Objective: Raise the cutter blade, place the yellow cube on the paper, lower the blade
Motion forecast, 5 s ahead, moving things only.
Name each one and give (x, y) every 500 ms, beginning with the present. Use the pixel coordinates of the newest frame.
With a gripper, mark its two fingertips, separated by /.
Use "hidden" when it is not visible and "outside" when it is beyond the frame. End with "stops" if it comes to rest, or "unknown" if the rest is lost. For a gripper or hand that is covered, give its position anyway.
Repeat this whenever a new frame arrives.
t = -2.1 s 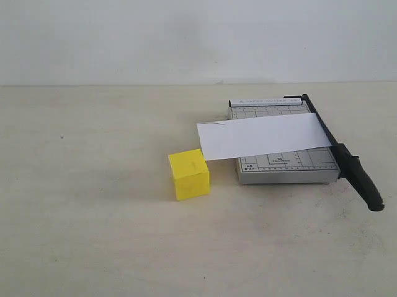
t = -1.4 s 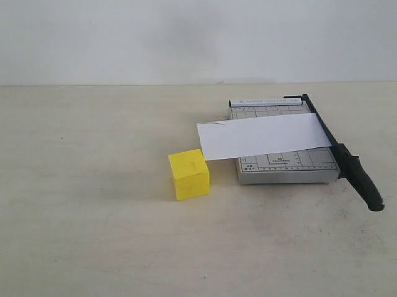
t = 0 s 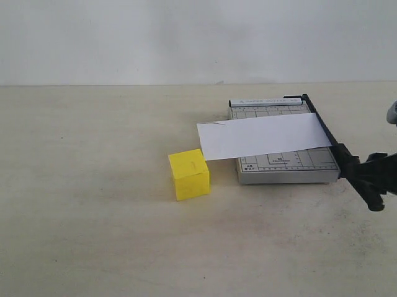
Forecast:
black cutter blade with handle: (347, 158) (347, 157) (354, 137) (361, 111) (360, 111) (356, 112) stops
robot's left gripper: outside outside outside outside outside outside outside outside (125, 37)/(128, 37) (270, 104)/(272, 105) (288, 128)/(290, 130)
robot's right gripper: (375, 163)/outside (378, 171)/(392, 173) (396, 128)/outside outside outside outside outside outside outside outside outside

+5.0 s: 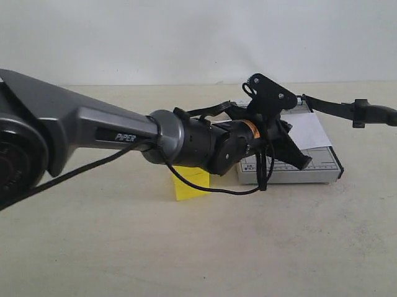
white paper strip: (263, 136) (270, 134) (283, 138) (285, 138) (285, 138) (308, 142) (300, 140) stops
robot's left gripper: (288, 128)/(290, 130) (298, 140)/(300, 142) (312, 149)/(314, 151) (311, 134)/(313, 135) (276, 123)/(278, 123) (301, 146)/(303, 147) (291, 117)/(294, 118) (233, 118)/(236, 118) (154, 159)/(207, 163) (165, 156)/(212, 153) (173, 154)/(216, 155)

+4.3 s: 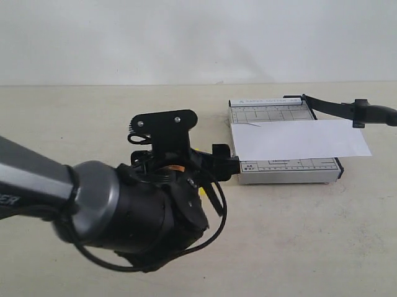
yellow cube: (189, 174) (189, 171) (189, 167) (201, 160) (262, 136) (298, 122) (298, 122) (296, 126) (293, 124) stops
robot's left gripper: (163, 155)/(216, 151) (170, 154)/(215, 154) (175, 150)/(208, 151) (177, 128)/(208, 138) (291, 77)/(317, 105) (317, 88)/(340, 114) (310, 97)/(334, 121) (309, 99)/(332, 123) (296, 89)/(327, 120) (309, 6)/(357, 30) (254, 33)/(258, 35)

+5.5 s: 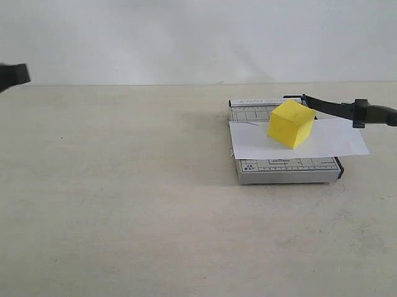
white paper strip: (298, 139) (298, 139) (298, 139) (298, 139) (298, 139) (298, 139) (297, 140) (288, 140) (281, 140) stops
black cutter blade with handle: (356, 112) (356, 112) (356, 112) (356, 112) (356, 112) (356, 112) (351, 142) (348, 152) (346, 160) stops
robot's left gripper: (3, 74)/(6, 73) outside outside outside outside outside outside outside outside outside outside
robot's right gripper: outside outside outside outside (390, 67)/outside (391, 99)/outside (379, 147)/(393, 148) (369, 181)/(383, 183) (361, 195)/(384, 199) outside outside

